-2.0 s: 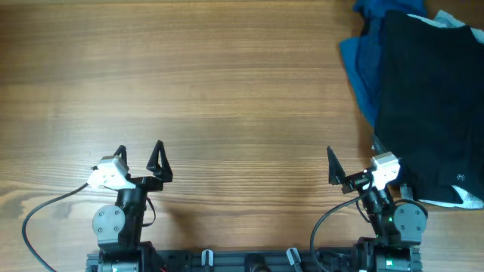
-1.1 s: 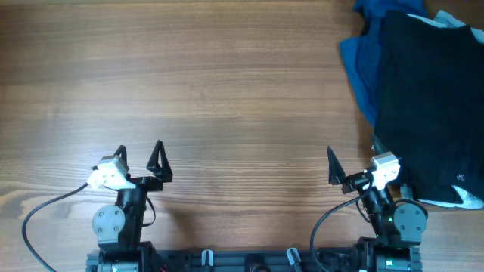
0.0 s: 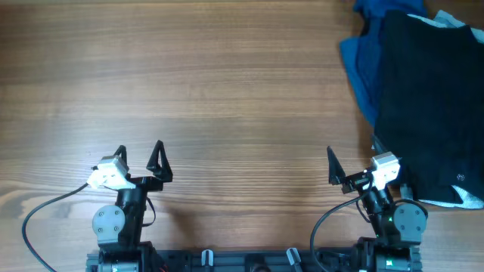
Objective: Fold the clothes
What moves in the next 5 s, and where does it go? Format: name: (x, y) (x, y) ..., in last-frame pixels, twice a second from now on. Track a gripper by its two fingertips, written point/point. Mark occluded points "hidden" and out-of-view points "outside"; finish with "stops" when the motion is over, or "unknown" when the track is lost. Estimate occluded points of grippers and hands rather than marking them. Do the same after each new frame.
black shorts: (433, 107) (433, 107) (433, 107) (433, 107) (433, 107) (433, 107) (427, 106) (401, 97) (375, 88) (349, 81) (322, 84)
robot's left gripper: (125, 146)/(159, 142) (125, 146)/(159, 142) (132, 140)/(167, 142) (127, 73)/(160, 64) (172, 72)/(206, 70) (213, 80)/(248, 88) (216, 82)/(251, 90) (216, 82)/(250, 90) (220, 71)/(240, 76) (183, 82)/(203, 85) (175, 90)/(199, 93)
robot's right gripper: (330, 148)/(370, 135) (331, 148)/(371, 134) (338, 141)/(379, 130) (361, 54)/(404, 53) (355, 108)/(388, 126) (404, 142)/(421, 176) (411, 158)/(425, 183) (415, 163)/(418, 167) (379, 104)/(379, 104) (253, 74)/(253, 74) (220, 84)/(220, 84)

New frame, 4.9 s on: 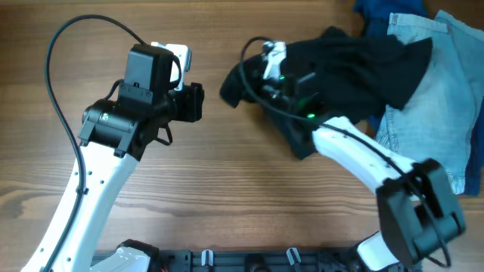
black shorts: (328, 82) (297, 95) (297, 95) (297, 95) (297, 93) (297, 91) (296, 91) (294, 91) (294, 91) (294, 91) (286, 89)
robot's left gripper: (178, 91)/(203, 94) (150, 89)/(178, 89) (171, 118)/(196, 117) (168, 124)/(190, 122) (175, 111)/(192, 111) (174, 104)/(188, 105) (161, 93)/(187, 93) (153, 91)/(180, 90) (169, 94)/(192, 93) (187, 97)/(188, 97) (175, 80)/(175, 80)
robot's right gripper: (232, 75)/(233, 75) (220, 106)/(252, 105) (271, 153)/(308, 153) (274, 164)/(308, 163) (274, 172)/(305, 170) (275, 176)/(302, 175) (283, 167)/(287, 167) (287, 169)/(287, 169) (287, 170)/(288, 170) (287, 170)/(288, 170) (285, 153)/(285, 153)

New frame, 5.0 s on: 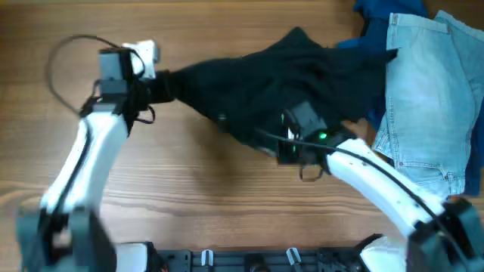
black shorts: (286, 89) (244, 92) (231, 131) (227, 149) (226, 121) (226, 102) (226, 98) stops
robot's left gripper: (175, 80)/(175, 80) (116, 72)/(117, 72) (60, 117)/(60, 117) (82, 95)/(82, 95) (122, 39)/(122, 39) (126, 35)/(162, 28) (129, 69)/(166, 61) (117, 116)/(155, 101) (117, 147)/(147, 130) (120, 135)/(142, 129) (133, 141)/(147, 138)
robot's right gripper: (285, 153)/(285, 153) (342, 83)/(343, 83) (378, 123)/(379, 123) (351, 100)/(352, 100) (300, 41)/(301, 41) (271, 19)/(305, 14) (280, 66)/(314, 62) (286, 71)/(323, 66) (282, 69)/(316, 59) stops

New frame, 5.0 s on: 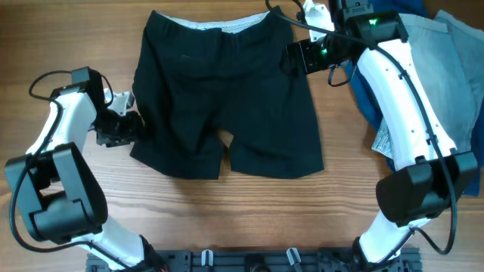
black shorts: (226, 98) (226, 98) (217, 102) (212, 104) (212, 104) (212, 104) (212, 106) (214, 116) (215, 123) stops
robot's left gripper: (133, 141)/(147, 138) (142, 140)/(143, 140) (116, 163)/(116, 163) (78, 167)/(99, 142) (92, 108)/(124, 90) (46, 123)/(70, 92) (47, 124)/(71, 92) (48, 125)/(72, 93) (47, 123)/(70, 91) (56, 117)/(82, 88) (129, 93)/(161, 82)
robot's right gripper: (281, 66)/(315, 56) (281, 66)/(315, 56) (281, 65)/(315, 54) (287, 71)/(321, 62) (267, 121)/(297, 107) (227, 166)/(252, 154) (232, 168)/(249, 157) (254, 169)/(255, 169) (235, 213)/(252, 198) (248, 107)/(277, 94) (269, 68)/(297, 59)

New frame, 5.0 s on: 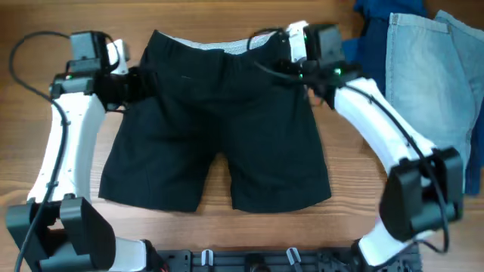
black shorts: (216, 125) (216, 125) (216, 125) (216, 125) (216, 125) (216, 125) (216, 125) (224, 123) (254, 108) (263, 107) (263, 107)
robot's left gripper: (129, 93)/(161, 82) (138, 40)/(171, 33) (156, 47)/(186, 42) (170, 65)/(199, 61) (169, 67)/(199, 63) (168, 70)/(198, 65) (168, 70)/(198, 65) (168, 71)/(198, 67) (167, 75)/(198, 70) (129, 115)/(159, 104) (142, 131)/(161, 125)
robot's right gripper: (269, 68)/(297, 59) (270, 27)/(297, 16) (264, 42)/(285, 34) (276, 39)/(277, 38) (294, 35)/(294, 35) (279, 40)/(300, 34) (279, 47)/(294, 43) (288, 49)/(288, 49) (346, 33)/(347, 33) (332, 9)/(368, 10) (327, 12)/(361, 11)

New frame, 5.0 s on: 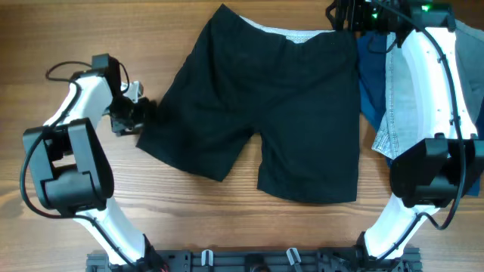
black shorts: (263, 107) (265, 104) (248, 103) (231, 102) (224, 101) (224, 101) (211, 102) (190, 104) (170, 107) stops
robot's left gripper: (142, 131)/(161, 125) (149, 111)/(149, 111) (108, 56)/(109, 56) (110, 88)/(139, 68) (138, 103)/(181, 90) (174, 158)/(211, 148) (188, 172)/(202, 168) (154, 167)/(154, 166) (102, 142)/(107, 136) (98, 153)/(122, 124) (154, 171)/(188, 153)
robot's right gripper: (327, 12)/(361, 11) (327, 14)/(361, 13) (307, 20)/(340, 17) (305, 22)/(339, 17) (314, 47)/(348, 44) (321, 41)/(359, 37) (321, 41)/(359, 35) (321, 40)/(359, 33) (317, 44)/(353, 39) (317, 67)/(352, 65) (275, 55)/(309, 41)

